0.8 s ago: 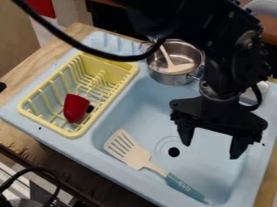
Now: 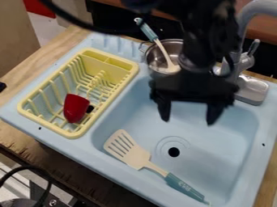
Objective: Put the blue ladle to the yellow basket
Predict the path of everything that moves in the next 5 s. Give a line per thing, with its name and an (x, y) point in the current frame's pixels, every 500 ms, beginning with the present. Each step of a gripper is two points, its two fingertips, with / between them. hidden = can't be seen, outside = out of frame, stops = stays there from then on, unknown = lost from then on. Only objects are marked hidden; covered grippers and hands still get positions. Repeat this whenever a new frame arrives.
ladle with blue handle: (164, 51) (164, 51) (164, 51) (164, 51) (164, 51) (164, 51) (164, 50) (165, 49) (165, 50) (166, 48) (166, 45)
black robot gripper: (165, 121)/(210, 125) (145, 83)/(188, 81) (146, 65)/(183, 56) (154, 59)/(187, 48) (160, 60)/(190, 48) (160, 61)/(189, 49) (158, 64)/(185, 52) (162, 66)/(180, 57) (167, 67)/(175, 61) (167, 62)/(175, 58) (167, 57)/(175, 53)

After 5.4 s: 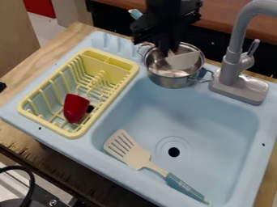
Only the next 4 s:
ladle with blue handle: (164, 43) (153, 64) (130, 72) (116, 69) (108, 59) (104, 62) (100, 66) (88, 84) (85, 88)
black robot gripper: (166, 56)/(174, 52) (152, 79)/(162, 75) (131, 85)/(140, 83) (116, 82)/(125, 81) (106, 73)/(115, 72) (102, 78)/(112, 77) (98, 80)/(115, 77) (91, 80)/(122, 75) (93, 77)/(129, 73)

